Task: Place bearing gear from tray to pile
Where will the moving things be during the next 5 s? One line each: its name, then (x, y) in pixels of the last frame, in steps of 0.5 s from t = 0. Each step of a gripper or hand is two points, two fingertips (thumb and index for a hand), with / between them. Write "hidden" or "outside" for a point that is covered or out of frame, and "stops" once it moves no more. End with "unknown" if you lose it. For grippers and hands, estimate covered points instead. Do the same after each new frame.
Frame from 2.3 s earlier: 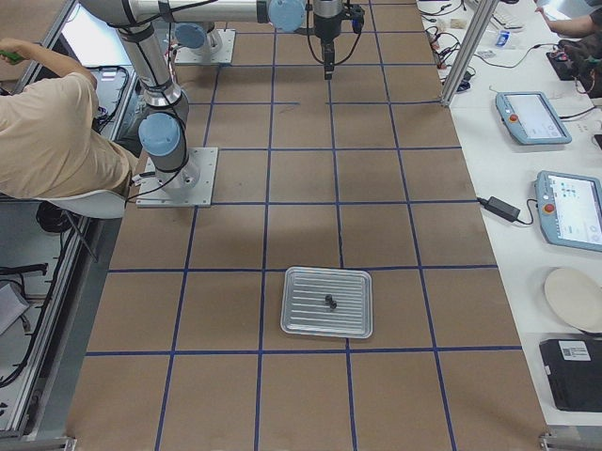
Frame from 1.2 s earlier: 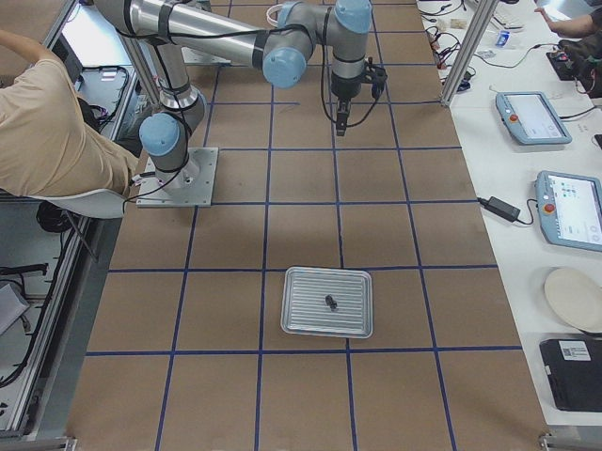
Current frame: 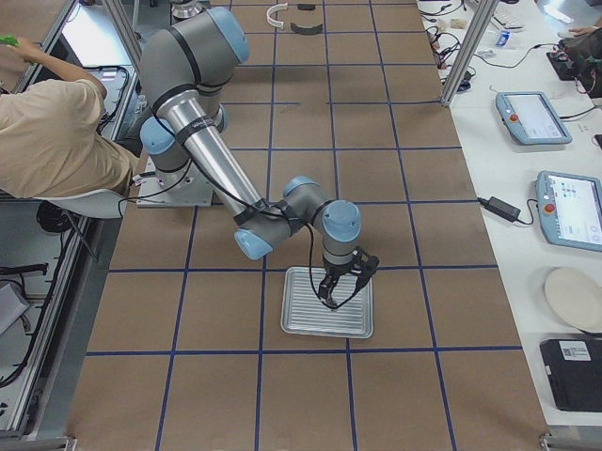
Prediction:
small black bearing gear: (328, 299) (328, 299) (328, 299) (328, 299) (328, 299) (334, 276) (342, 241) (350, 206) (341, 148) (331, 91) (322, 89)
human hand on the left: (13, 47)/(8, 40) (15, 46)/(12, 39) (17, 46)/(15, 38) (26, 47)/(26, 39) (51, 56)/(54, 47) (66, 61)/(69, 53) (77, 64)/(78, 57) (88, 67)/(86, 62) (90, 70)/(86, 64) (91, 73)/(86, 67) (95, 75)/(94, 70)
robot's right gripper: (343, 269)/(329, 293) (338, 286)/(323, 309) (336, 289)/(322, 310) (333, 292)/(323, 307) (332, 294)/(324, 305) (331, 296)/(326, 303) (333, 281)/(329, 287) (352, 209)/(350, 215) (347, 128)/(347, 133) (330, 87)/(331, 91) (321, 82)/(322, 85)

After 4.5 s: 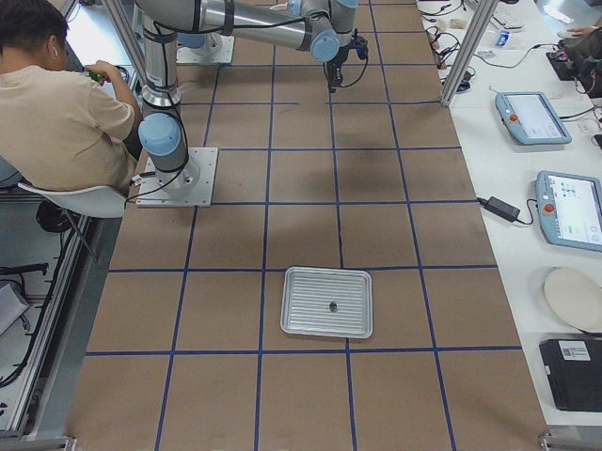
small black bearing gear: (332, 91) (322, 89) (316, 87) (315, 86) hidden (315, 86) (315, 86) (316, 86) (316, 86) hidden hidden
human hand on the left: (91, 73)/(86, 67) (95, 75)/(94, 70) (94, 80)/(94, 74) (90, 91)/(86, 83) (95, 98)/(85, 89) (93, 93)/(82, 85) (94, 90)/(83, 83) (94, 88)/(83, 81) (94, 86)/(83, 79) outside outside
human hand on the right: outside outside outside (100, 90)/(96, 86) (108, 106)/(111, 101) (102, 109)/(104, 105) outside outside outside outside outside
robot's left gripper: outside outside outside outside/(316, 10) (320, 48)/(321, 61) (318, 72)/(319, 86) (317, 76)/(318, 90) (317, 81)/(317, 88) (320, 79)/(321, 82) (328, 43)/(328, 46) (321, 11)/(321, 13)
robot's right gripper: (330, 88)/(332, 92) (321, 82)/(323, 85) (325, 77)/(328, 86) (349, 91)/(353, 108) (358, 160)/(364, 183) (335, 247)/(344, 274) (331, 282)/(339, 310) (333, 289)/(338, 317) (332, 295)/(336, 314) (334, 300)/(335, 308) (339, 291)/(340, 298)

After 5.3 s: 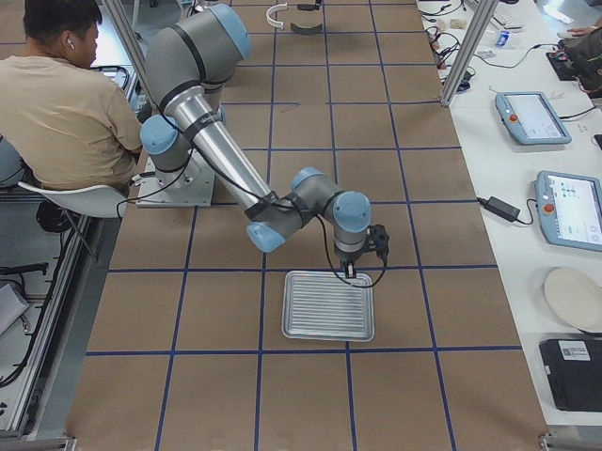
small black bearing gear: (351, 275) (360, 234) (335, 154) (314, 94) (309, 92) (309, 92) (309, 92) (309, 92) (309, 92) (309, 92) hidden
robot's left gripper: (317, 6)/(316, 9) (314, 13)/(314, 16) (313, 14)/(312, 18) (320, 3)/(317, 14) outside/(327, 9) (330, 19)/(332, 30) (326, 53)/(330, 66) (313, 78)/(315, 91) (312, 83)/(313, 95) (310, 89)/(310, 95) (313, 85)/(314, 89)
robot's right gripper: (347, 263)/(348, 270) (352, 180)/(352, 185) (329, 116)/(329, 121) (314, 90)/(313, 95) (313, 86)/(311, 94) (340, 77)/(338, 93) (349, 69)/(348, 86) (336, 65)/(335, 83) (328, 59)/(329, 77) (328, 62)/(332, 80) (330, 63)/(334, 80)

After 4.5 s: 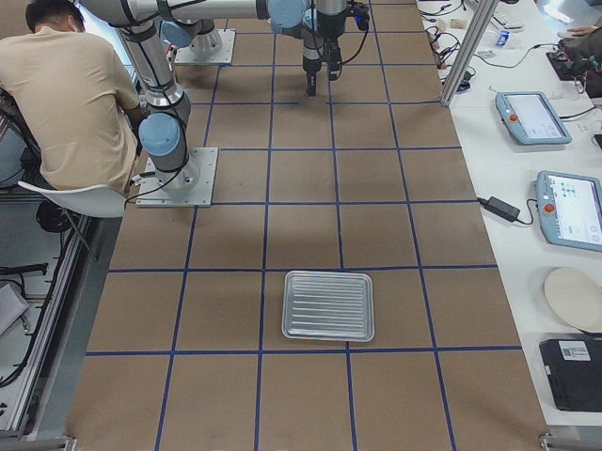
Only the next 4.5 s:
robot's left gripper: (310, 89)/(310, 95) (313, 86)/(313, 90) (321, 55)/(322, 59) (323, 20)/(322, 24) (319, 11)/(318, 14) (312, 12)/(311, 16) outside/(316, 9) outside outside outside

